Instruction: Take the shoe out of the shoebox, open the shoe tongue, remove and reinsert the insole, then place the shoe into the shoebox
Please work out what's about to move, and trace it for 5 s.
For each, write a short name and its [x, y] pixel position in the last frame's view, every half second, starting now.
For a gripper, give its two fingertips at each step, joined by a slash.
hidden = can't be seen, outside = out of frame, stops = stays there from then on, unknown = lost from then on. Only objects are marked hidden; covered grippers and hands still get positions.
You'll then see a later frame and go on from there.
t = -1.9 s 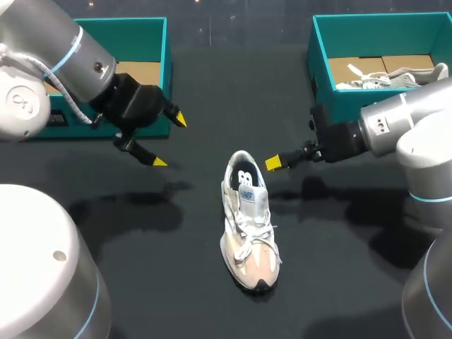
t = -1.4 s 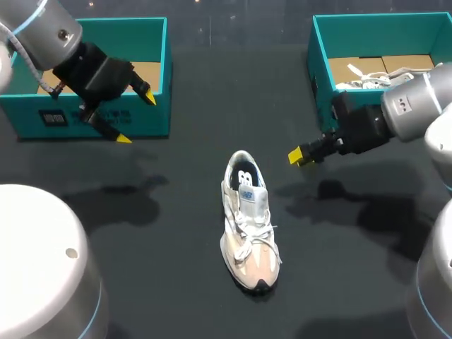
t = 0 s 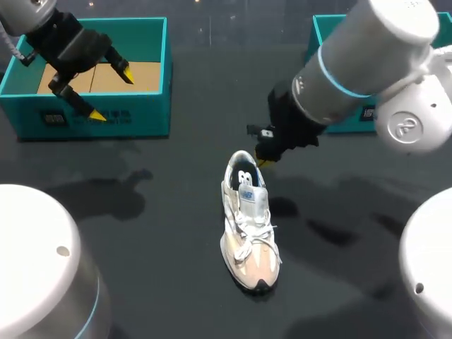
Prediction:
robot's right gripper: [256, 163]/[256, 164] [245, 164]/[245, 164] [246, 162]/[246, 162] [248, 172]/[248, 172] [248, 176]/[248, 176] [246, 188]/[246, 188] [249, 189]/[249, 189] [254, 199]/[255, 199] [254, 190]/[254, 190] [253, 198]/[253, 198] [249, 187]/[249, 187]

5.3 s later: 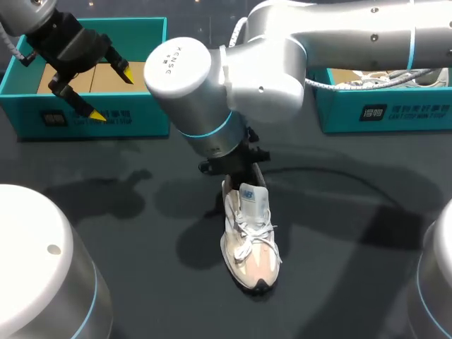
robot's right gripper: [247, 185]/[247, 185] [239, 195]/[239, 195] [240, 189]/[240, 189] [240, 186]/[243, 186] [239, 188]/[248, 187] [239, 191]/[252, 189] [242, 194]/[256, 191] [234, 196]/[257, 191] [231, 197]/[263, 192] stops

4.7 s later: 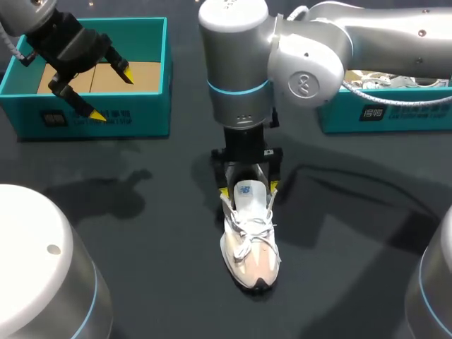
robot's right gripper: [228, 195]/[267, 190] [232, 196]/[265, 192] [229, 198]/[267, 194] [231, 202]/[266, 199] [239, 215]/[261, 215] [248, 215]/[264, 214] [244, 203]/[255, 202] [244, 198]/[253, 197] [245, 201]/[253, 200] [243, 195]/[253, 193] [238, 171]/[255, 157]

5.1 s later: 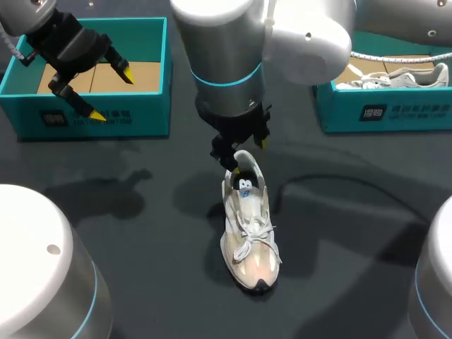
white and peach sneaker: [249, 224] [249, 224] [249, 224] [249, 224] [249, 224] [249, 224] [249, 224] [250, 224] [251, 223] [248, 216] [258, 183]
robot's right gripper: [236, 171]/[256, 151] [240, 177]/[251, 143] [244, 173]/[247, 137] [251, 170]/[248, 141] [247, 173]/[244, 143] [243, 175]/[241, 147] [242, 178]/[240, 153] [240, 178]/[239, 160] [239, 174]/[238, 165] [239, 167]/[239, 162] [253, 126]/[253, 121]

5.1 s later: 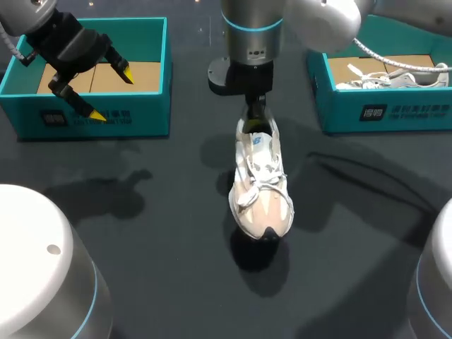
white and peach sneaker: [261, 176] [271, 160] [299, 123] [329, 89] [361, 66] [393, 43] [414, 28] [420, 23] [410, 20] [400, 17] [394, 14]
robot's right gripper: [254, 123]/[253, 118] [268, 105]/[268, 100] [304, 58]/[303, 53] [330, 26]/[329, 20] outside outside outside outside outside outside outside

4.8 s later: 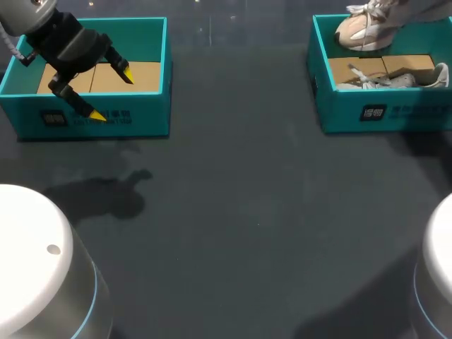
white and peach sneaker: [394, 16] [393, 11] [392, 23] [389, 30] [386, 36] [384, 41] [381, 46] [381, 49] [380, 52] [381, 57] [381, 59]
robot's right gripper: outside outside outside [451, 12]/outside [443, 23]/[449, 21] [436, 33]/[442, 31] [429, 36]/[435, 34] [426, 48]/[432, 46] [426, 51]/[431, 49] [426, 54]/[431, 52] [425, 58]/[430, 56]

